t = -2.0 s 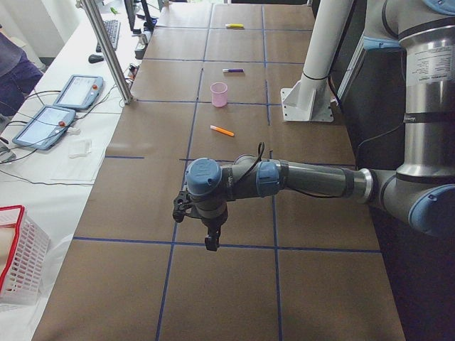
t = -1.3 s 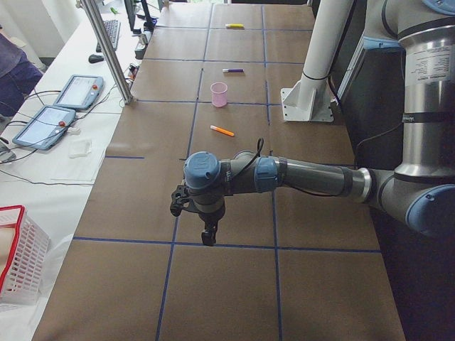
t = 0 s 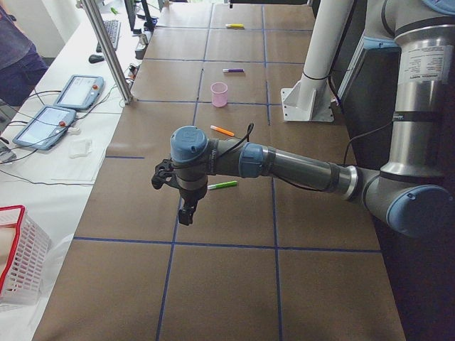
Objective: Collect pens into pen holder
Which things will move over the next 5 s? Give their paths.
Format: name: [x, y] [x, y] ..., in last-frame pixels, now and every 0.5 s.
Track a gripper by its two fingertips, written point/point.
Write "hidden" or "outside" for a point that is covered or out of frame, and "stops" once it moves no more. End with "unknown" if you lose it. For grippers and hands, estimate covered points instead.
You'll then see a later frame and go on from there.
yellow highlighter pen: [235, 26] [235, 26] [235, 26] [234, 26] [234, 26] [228, 23] [218, 19] [210, 29] [203, 46] [206, 64] [210, 75]
robot's left gripper: [190, 222]/[201, 198] [188, 221]/[200, 197] [189, 221]/[200, 198] [189, 221]/[200, 198] [189, 222]/[200, 198] [188, 220]/[200, 197] [181, 214]/[196, 192] [180, 200]/[197, 183] [180, 195]/[198, 178] stops
robot's right gripper: [234, 12]/[233, 6] [233, 24]/[232, 18] [234, 29]/[233, 23] [234, 31]/[234, 27] [233, 31]/[233, 29] [228, 28]/[228, 27] [218, 22]/[218, 21] [205, 27]/[204, 26] [200, 48]/[198, 47] [204, 67]/[202, 66] [210, 79]/[208, 78]

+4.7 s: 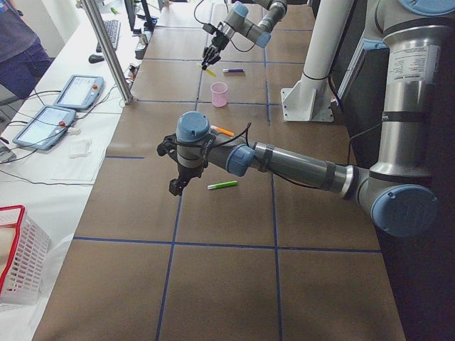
yellow highlighter pen: [208, 70] [211, 78] [214, 85] [217, 91] stops
robot's left gripper: [180, 194]/[198, 178] [180, 194]/[198, 178] [180, 194]/[198, 178] [180, 194]/[198, 178] [190, 194]/[199, 174] [203, 193]/[205, 173] [209, 195]/[210, 177] [214, 196]/[215, 181] [216, 195]/[217, 182] [217, 193]/[217, 182] [217, 190]/[217, 184]
robot's right gripper: [205, 72]/[204, 71] [214, 83]/[212, 81] [218, 87]/[217, 85] [217, 86]/[213, 81] [211, 79]/[207, 73] [203, 62]/[201, 55] [198, 37]/[194, 29] [200, 18]/[195, 12] stops

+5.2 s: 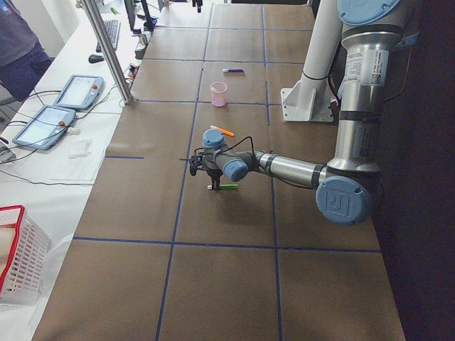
green highlighter pen: [223, 187] [223, 187] [220, 177] [214, 141] [209, 102] [211, 80] [213, 77] [215, 84] [217, 90] [218, 93] hidden
robot's left gripper: [217, 190]/[218, 185] [218, 190]/[218, 185] [216, 182]/[217, 179] [202, 143]/[203, 140] [206, 99]/[207, 96] [208, 76]/[209, 73] [206, 74]/[206, 71] [207, 81]/[208, 78] [212, 81]/[214, 72] [214, 88]/[218, 74] [217, 106]/[220, 92]
robot's right gripper: [202, 16]/[198, 11] [203, 16]/[198, 11] [203, 16]/[198, 11] [204, 16]/[199, 11] [205, 16]/[200, 11] [205, 17]/[200, 11] [205, 17]/[200, 11] [205, 17]/[200, 11] [205, 17]/[201, 11] [208, 25]/[206, 19] [217, 41]/[216, 34]

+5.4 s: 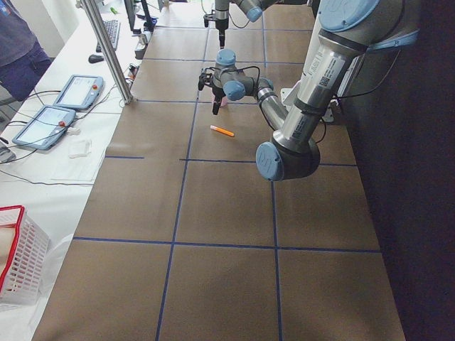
robot's right gripper: [225, 54]/[224, 46] [233, 68]/[233, 60] [235, 74]/[234, 66] [233, 77]/[232, 70] [232, 76]/[231, 73] [231, 75]/[231, 73] [223, 65]/[223, 63] [213, 55]/[213, 54] [212, 60]/[212, 59] [209, 67]/[209, 67] [212, 75]/[213, 73]

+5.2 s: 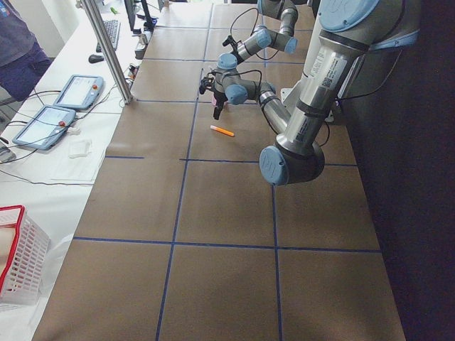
orange highlighter pen: [223, 131] [223, 131] [223, 131] [223, 131] [223, 131] [222, 129] [221, 126] [218, 109] [216, 91] [213, 74] [215, 81]
robot's left gripper: [217, 119]/[222, 106] [217, 120]/[222, 107] [217, 122]/[221, 110] [216, 128]/[220, 117] [218, 133]/[222, 123] [220, 132]/[222, 127] [219, 128]/[219, 125] [213, 101]/[214, 98] [207, 78]/[209, 76] stops
robot's right gripper: [214, 76]/[215, 75] [213, 77]/[216, 73] [209, 73]/[213, 66] [206, 60]/[209, 52] [206, 57]/[209, 50] [206, 56]/[209, 49] [206, 55]/[209, 48] stops

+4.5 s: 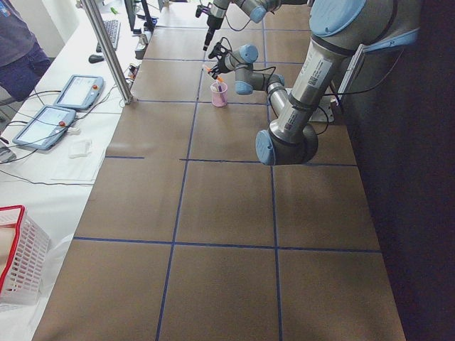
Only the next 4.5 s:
orange highlighter pen: [213, 73] [216, 82] [219, 90] [220, 93] hidden hidden hidden hidden [220, 93] [220, 93]
robot's left gripper: [210, 74]/[211, 72] [208, 76]/[209, 73] [207, 80]/[210, 74] [205, 78]/[212, 65] [201, 85]/[209, 72] [200, 111]/[208, 99] [183, 146]/[196, 133] [185, 203]/[196, 183] [206, 237]/[213, 213] [216, 246]/[222, 221]
robot's right gripper: [207, 53]/[210, 46] [207, 53]/[210, 46] [208, 53]/[210, 45] [207, 52]/[210, 45] [206, 46]/[208, 39] [209, 40]/[209, 32] [213, 25]/[210, 17] [225, 7]/outside [237, 2]/outside [240, 2]/outside

